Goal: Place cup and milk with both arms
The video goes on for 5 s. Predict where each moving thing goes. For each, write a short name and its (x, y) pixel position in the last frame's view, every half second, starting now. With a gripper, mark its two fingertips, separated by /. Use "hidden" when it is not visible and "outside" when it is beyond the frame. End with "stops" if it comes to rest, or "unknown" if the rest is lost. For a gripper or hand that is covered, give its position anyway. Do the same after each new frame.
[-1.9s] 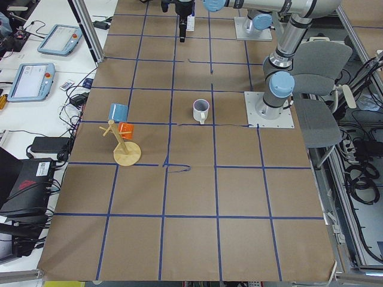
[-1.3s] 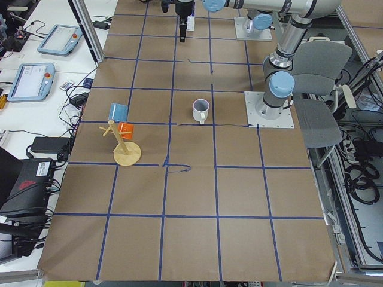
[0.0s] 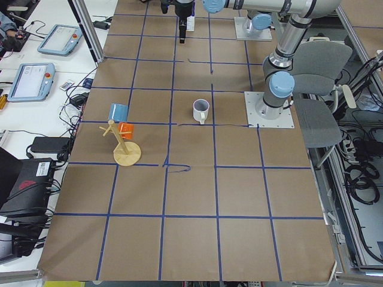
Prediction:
white mug: (201, 111) (201, 111) (201, 111) (201, 111) (202, 109) (196, 102) (190, 90) (192, 73) (194, 57) stops
robot's left gripper: (182, 44)/(182, 32) (185, 64)/(184, 52) (195, 96)/(192, 83) (203, 104)/(200, 93) (202, 103)/(201, 98) (197, 99)/(197, 98) (189, 77)/(189, 76) (190, 52)/(189, 52) (194, 45)/(194, 45) (195, 47)/(195, 47) (196, 50)/(195, 47)
robot's right gripper: outside outside outside outside outside outside outside (184, 4)/outside (187, 9)/(187, 2) stops

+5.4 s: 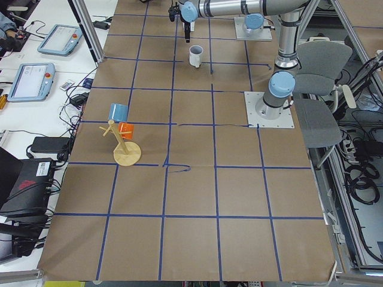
blue and white milk carton: (189, 16) (187, 18) (186, 20) (185, 23) (188, 30) (189, 35) (189, 37) stops
robot's left gripper: (188, 44)/(188, 35) (182, 37)/(183, 26) (184, 36)/(185, 25) (181, 41)/(182, 29) stops
robot's right gripper: (189, 8)/(189, 3) (187, 8)/(188, 5) (184, 4)/(185, 1) (185, 14)/(185, 12) (188, 23)/(188, 21) (190, 29)/(189, 27) (189, 31)/(189, 29) (190, 31)/(190, 29) (190, 31)/(190, 29) (186, 25)/(187, 19) (181, 1)/outside

